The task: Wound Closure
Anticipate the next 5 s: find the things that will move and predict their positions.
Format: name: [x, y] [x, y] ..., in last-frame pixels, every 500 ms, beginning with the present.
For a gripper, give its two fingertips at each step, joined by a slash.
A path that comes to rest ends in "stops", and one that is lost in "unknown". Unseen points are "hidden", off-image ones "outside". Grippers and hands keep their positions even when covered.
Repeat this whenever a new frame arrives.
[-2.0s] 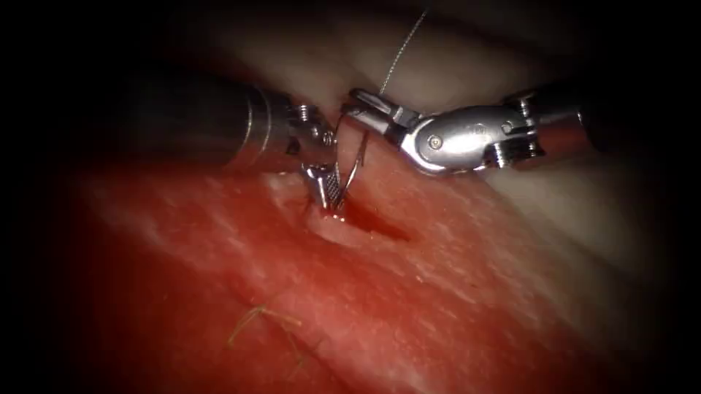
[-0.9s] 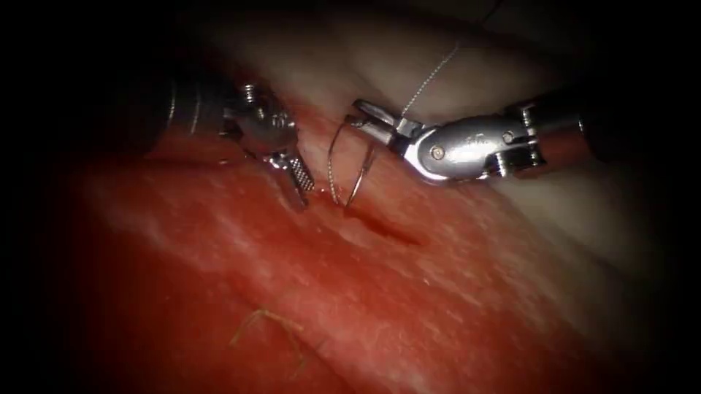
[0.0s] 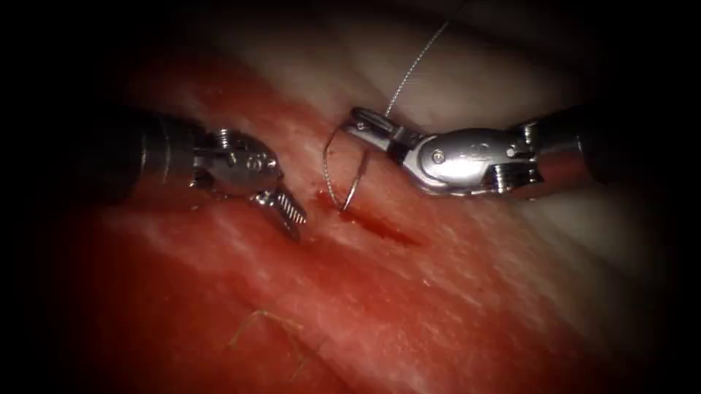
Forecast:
curved suture needle: [359, 171] [360, 171] [356, 171] [353, 170] [350, 172] [344, 179] [337, 186] [335, 193] [352, 198] [355, 198] [358, 197]
left gripper: [306, 221]/[297, 239] [306, 229]/[297, 246] [308, 233]/[299, 254] [308, 230]/[300, 255] [309, 230]/[301, 257] [307, 229]/[298, 256] [306, 227]/[296, 254] [298, 223]/[286, 250] [264, 202]/[246, 235] [284, 197]/[260, 239] [312, 207]/[283, 255]
right gripper: [354, 111]/[343, 126] [356, 114]/[345, 129] [353, 112]/[342, 128] [348, 109]/[338, 127] [347, 113]/[340, 127] [335, 136]/[330, 147] [324, 159]/[320, 168] [323, 177]/[321, 185] [366, 174]/[366, 192] [398, 181]/[408, 205] [407, 183]/[421, 211]

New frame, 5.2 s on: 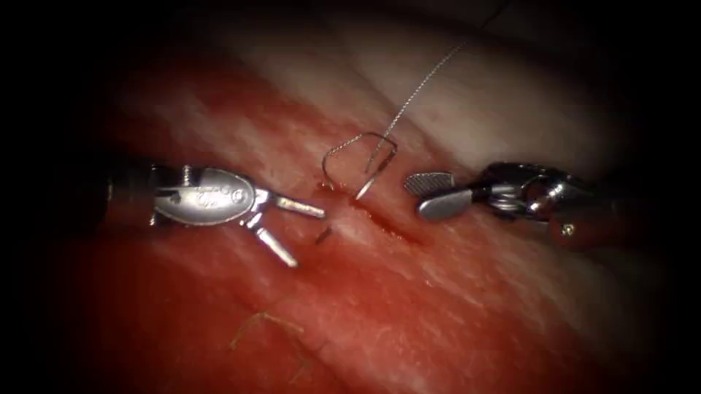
curved suture needle: [359, 197] [360, 197] [351, 202] [328, 202] [306, 183] [293, 133] [280, 83] [257, 76] [237, 104] [244, 115] [239, 135]
gray suture thread: [393, 123] [395, 126] [395, 129] [394, 129] [394, 125] [380, 121] [366, 117] [357, 117] [356, 123] [353, 139] [346, 161]
left gripper: [324, 214]/[296, 265] [341, 223]/[319, 264] [350, 230]/[341, 252] [343, 220]/[338, 232] [324, 202]/[317, 211] [307, 148]/[301, 160] [290, 93]/[285, 108] [265, 85]/[263, 105] [244, 116]/[242, 137] [242, 128]/[239, 149] [221, 149]/[218, 170]
right gripper: [404, 183]/[418, 211] [397, 188]/[410, 216] [396, 189]/[409, 218] [397, 191]/[409, 219] [398, 194]/[409, 221] [384, 197]/[391, 231] [371, 201]/[373, 241] [343, 207]/[339, 248] [316, 213]/[309, 239] [315, 241]/[312, 250] [306, 285]/[303, 296]

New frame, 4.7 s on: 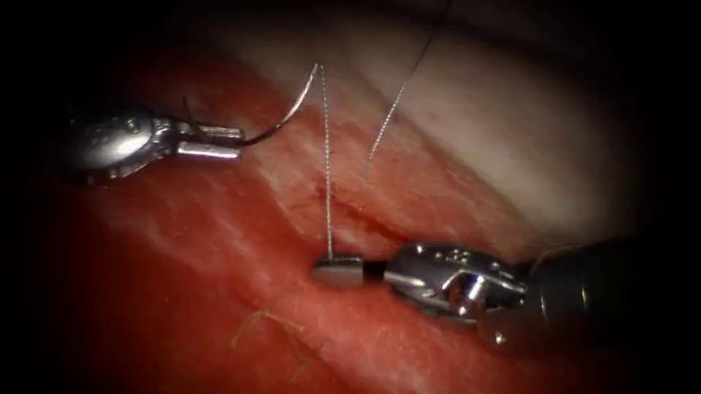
curved suture needle: [252, 120] [230, 146] [233, 103] [220, 91] [208, 98] [182, 129] [142, 117] [117, 107] [121, 97] [123, 92] [125, 85]
gray suture thread: [350, 153] [343, 166] [380, 114] [370, 114] [370, 131] [366, 172] [344, 150] [311, 134] [294, 134] [267, 144] [255, 149]
left gripper: [243, 135]/[240, 154] [206, 159]/[204, 181] [213, 113]/[211, 133] [198, 99]/[196, 118] [184, 106]/[182, 125] [150, 137]/[146, 157] [103, 130]/[99, 146] [74, 123]/[70, 140] [79, 111]/[74, 127] [83, 105]/[80, 123] [85, 98]/[82, 115]
right gripper: [315, 264]/[312, 273] [300, 300]/[297, 311] [336, 216]/[333, 269] [325, 211]/[321, 252] [339, 256]/[337, 266] [347, 343]/[346, 369] [357, 279]/[360, 350] [355, 200]/[352, 255] [329, 200]/[323, 254] [324, 228]/[321, 238] [325, 250]/[325, 285]

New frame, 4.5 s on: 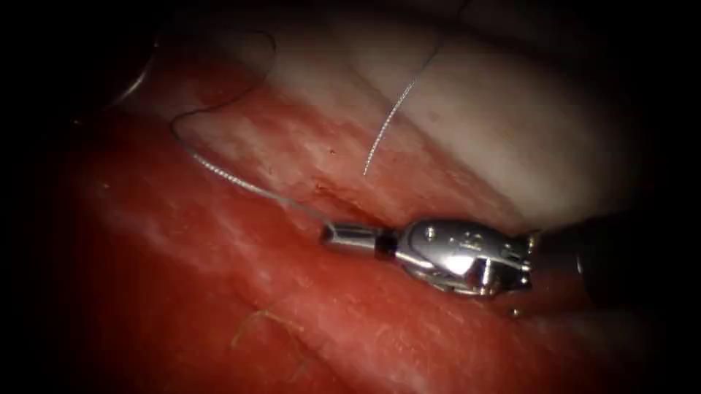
curved suture needle: [123, 92] [125, 85] [128, 78] [131, 75] [134, 76] [140, 77] [151, 79] [161, 84] [166, 87] stops
gray suture thread: [267, 144] [255, 149] [242, 153] [232, 152] [226, 143] [226, 157] [227, 185] [225, 198] [224, 185] [223, 160] [222, 183]
left gripper: [83, 105]/[80, 123] [85, 98]/[82, 115] [87, 90]/[83, 107] [92, 85]/[89, 102] [102, 85]/[100, 100] [114, 86]/[112, 102] [127, 90]/[125, 106] [137, 94]/[135, 109] [142, 97]/[140, 112] [149, 101]/[146, 115] [147, 101]/[145, 115]
right gripper: [324, 228]/[321, 238] [325, 250]/[325, 285] [327, 271]/[329, 333] [322, 271]/[324, 333] [310, 238]/[309, 262] [296, 271]/[294, 282] [281, 323]/[286, 356] [292, 290]/[301, 354] [326, 212]/[325, 264] [307, 232]/[305, 242] [300, 298]/[298, 310]

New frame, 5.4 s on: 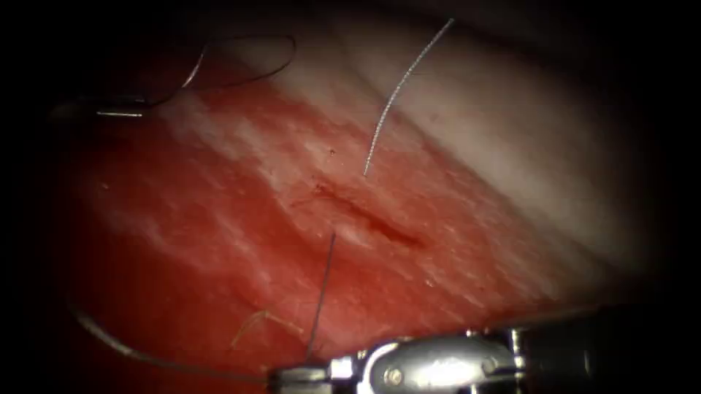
curved suture needle: [168, 90] [165, 90] [163, 61] [185, 67] [195, 70] [203, 69] [223, 80] [216, 105] [206, 117] stops
gray suture thread: [220, 216] [219, 224] [217, 223] [218, 206] [218, 204] [218, 217] [223, 226] [226, 229] [217, 211] [212, 199] [214, 211]
left gripper: [145, 101]/[142, 115] [141, 102]/[139, 116] [137, 71]/[135, 85] [161, 75]/[159, 90] [172, 79]/[170, 93] [186, 77]/[184, 92] [219, 82]/[218, 113] [194, 86]/[186, 160] outside outside outside
right gripper: [271, 374]/[269, 389] [294, 321]/[298, 393] [347, 266]/[352, 338] [321, 245]/[322, 274] [307, 261]/[307, 274] [323, 261]/[321, 308] [347, 250]/[345, 320] [355, 251]/[354, 320] [354, 253]/[353, 322] stops

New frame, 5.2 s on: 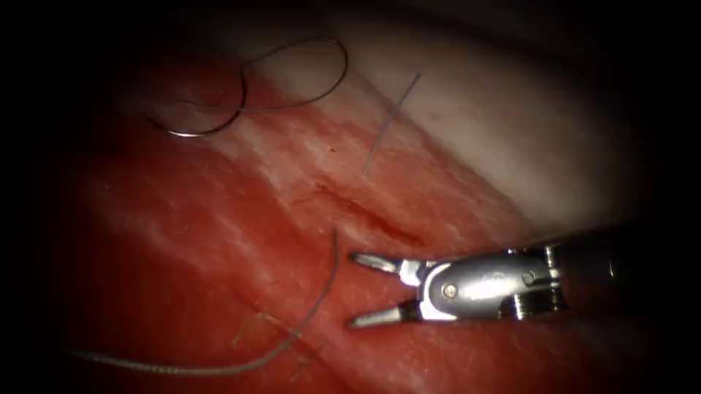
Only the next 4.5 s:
gray suture thread: [215, 218] [247, 234] [257, 233] [245, 232] [233, 230] [234, 230] [235, 231] [234, 226] [232, 215] [229, 204]
left gripper: outside [211, 94]/[177, 169] [241, 117]/[207, 205] [244, 129]/[210, 210] [248, 141]/[212, 214] [285, 228]/[245, 284] [323, 315]/[277, 353] [346, 352]/[302, 377] [348, 314]/[319, 334] [350, 276]/[336, 292]
right gripper: [349, 257]/[348, 325] [348, 257]/[347, 325] [349, 257]/[348, 326] [350, 257]/[348, 325] [350, 257]/[349, 324] [359, 256]/[358, 322] [367, 254]/[366, 321] [373, 250]/[371, 318] [376, 242]/[372, 313] [379, 234]/[372, 308]

